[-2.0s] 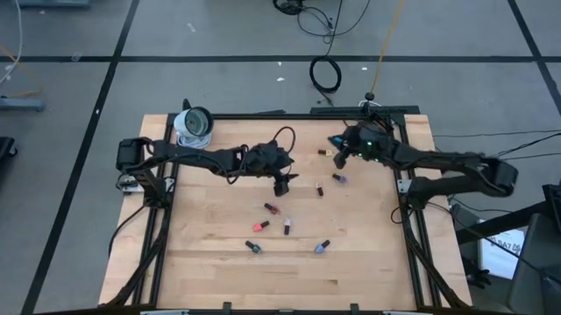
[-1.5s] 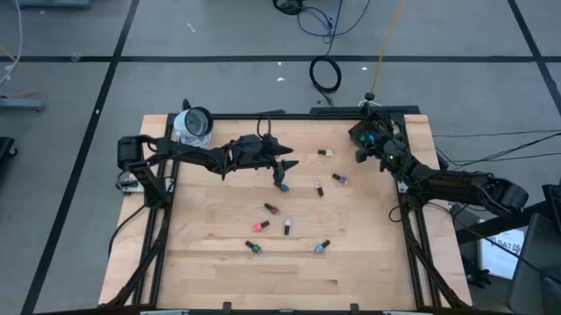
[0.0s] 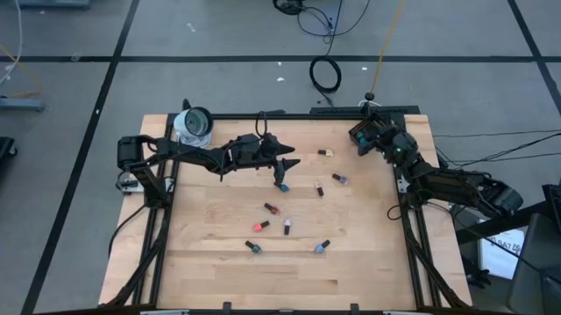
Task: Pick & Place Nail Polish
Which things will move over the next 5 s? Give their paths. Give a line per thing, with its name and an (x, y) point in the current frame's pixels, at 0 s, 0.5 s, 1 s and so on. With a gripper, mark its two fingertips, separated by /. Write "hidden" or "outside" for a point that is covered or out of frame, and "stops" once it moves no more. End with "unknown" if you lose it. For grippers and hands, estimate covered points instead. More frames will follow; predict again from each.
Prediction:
green nail polish bottle: (253, 248) (253, 248) (253, 248) (253, 248) (253, 248) (253, 248) (253, 248) (253, 248) hidden hidden (243, 183)
robot's left gripper: (296, 150)/(300, 160) (296, 150)/(300, 161) (298, 162)/(299, 174) (275, 208)/(272, 221) (253, 232)/(251, 246) (252, 233)/(249, 247) (255, 236)/(251, 250) (252, 239)/(249, 248) (248, 247)/(247, 249) (249, 206)/(249, 208) (241, 185)/(242, 187)
robot's right gripper: (361, 126)/(369, 122) (344, 152)/(344, 146) (342, 162)/(341, 154) (342, 162)/(340, 155) (342, 161)/(341, 154) (343, 156)/(342, 148) stops

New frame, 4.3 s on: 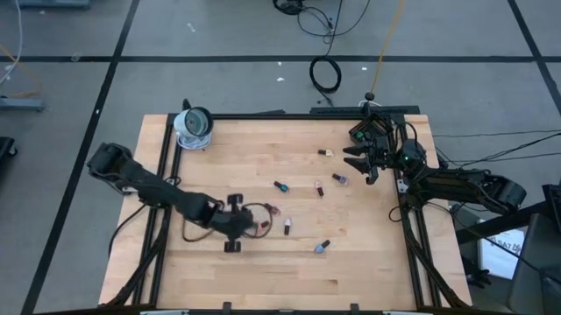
green nail polish bottle: hidden (245, 192) (239, 184) (229, 197) (224, 204) (241, 185) (243, 159) (244, 147) (250, 155) (260, 196) (256, 227)
robot's left gripper: (251, 222)/(251, 224) (241, 193)/(241, 196) (243, 185)/(243, 187) (226, 207)/(224, 210) (224, 212)/(222, 214) (244, 185)/(245, 188) (240, 158)/(241, 160) (236, 142)/(237, 144) (250, 157)/(251, 159) (256, 202)/(256, 204) (259, 233)/(257, 235)

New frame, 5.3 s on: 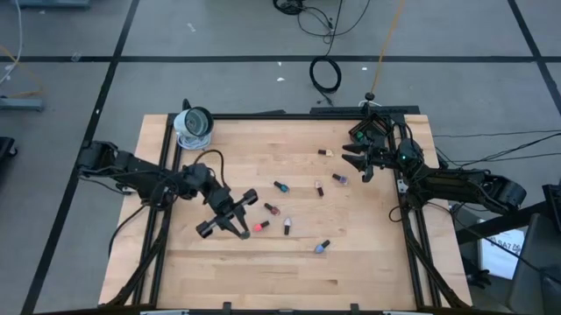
green nail polish bottle: (245, 234) (249, 232) (251, 237) (262, 213) (279, 168) hidden hidden hidden hidden hidden hidden
robot's left gripper: (248, 237)/(245, 239) (251, 236)/(248, 238) (251, 242)/(249, 244) (279, 208)/(278, 211) (274, 166)/(274, 169) (278, 162)/(279, 164) (296, 157)/(296, 158) (300, 155)/(300, 157) (300, 156)/(300, 158) (301, 157)/(301, 159) (302, 158)/(302, 162)
robot's right gripper: (341, 153)/(342, 146) (341, 153)/(342, 145) (341, 153)/(341, 146) (341, 153)/(341, 147) (335, 159)/(335, 153) (331, 161)/(333, 153) (322, 163)/(324, 154) (310, 167)/(311, 157) (300, 165)/(301, 156) stops

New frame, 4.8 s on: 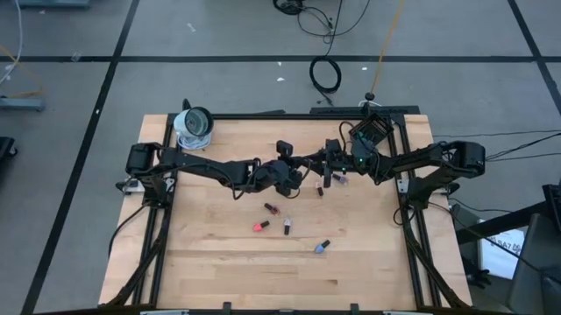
green nail polish bottle: hidden hidden hidden (339, 142) (350, 142) (362, 142) (368, 143) hidden hidden hidden hidden
robot's left gripper: (302, 159)/(302, 161) (301, 153)/(304, 165) (297, 156)/(301, 174) (292, 165)/(296, 179) (293, 157)/(298, 169) (293, 156)/(298, 169) (293, 159)/(297, 172) (291, 178)/(293, 193) (262, 209)/(264, 224) (258, 217)/(262, 231) (262, 213)/(268, 226)
robot's right gripper: (301, 162)/(301, 159) (302, 162)/(302, 159) (314, 154)/(315, 151) (349, 133)/(352, 131) (372, 127)/(375, 126) (373, 125)/(380, 123) (346, 129)/(351, 126) (329, 150)/(329, 144) (327, 161)/(326, 154) stops

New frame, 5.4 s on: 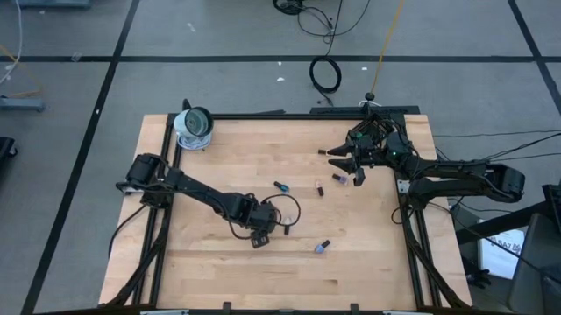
coral pink nail polish bottle: hidden hidden hidden hidden hidden hidden (302, 182) (297, 162) stops
robot's left gripper: (259, 216)/(264, 229) (255, 215)/(259, 228) (259, 212)/(263, 225) (259, 215)/(262, 221) (267, 213)/(268, 215) (298, 211)/(298, 213) (309, 177)/(309, 179) (299, 159)/(298, 161) (299, 163)/(299, 165) stops
robot's right gripper: (328, 159)/(327, 151) (328, 159)/(327, 151) (328, 159)/(327, 152) (328, 159)/(327, 152) (327, 160)/(326, 153) (327, 161)/(326, 153) (326, 170)/(326, 162) (321, 166)/(322, 159) (303, 173)/(303, 157) (291, 171)/(293, 154) (290, 171)/(291, 156)

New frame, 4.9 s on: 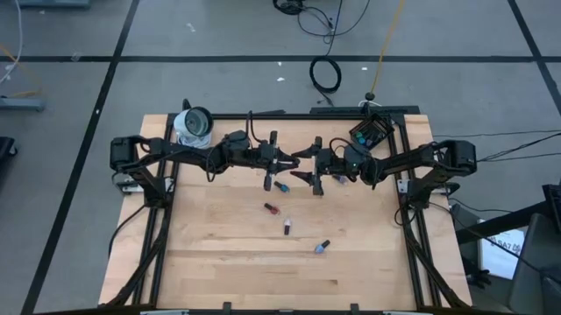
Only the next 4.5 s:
coral pink nail polish bottle: (295, 163) (295, 164) (295, 166) (295, 168) (295, 170) (297, 175) (299, 181) (308, 195) (314, 205) (311, 202)
robot's left gripper: (299, 163)/(299, 165) (300, 166)/(300, 168) (300, 166)/(300, 168) (301, 161)/(301, 168) (300, 153)/(302, 170) (296, 148)/(299, 168) (279, 151)/(281, 170) (257, 154)/(260, 172) (261, 158)/(261, 177) (249, 157)/(245, 177)
robot's right gripper: (290, 171)/(291, 155) (290, 170)/(291, 157) (289, 171)/(290, 165) (289, 171)/(290, 165) (289, 172)/(289, 166) (290, 171)/(290, 165) (292, 174)/(291, 168) (306, 200)/(302, 195) (320, 216)/(314, 212) (312, 206)/(306, 201)

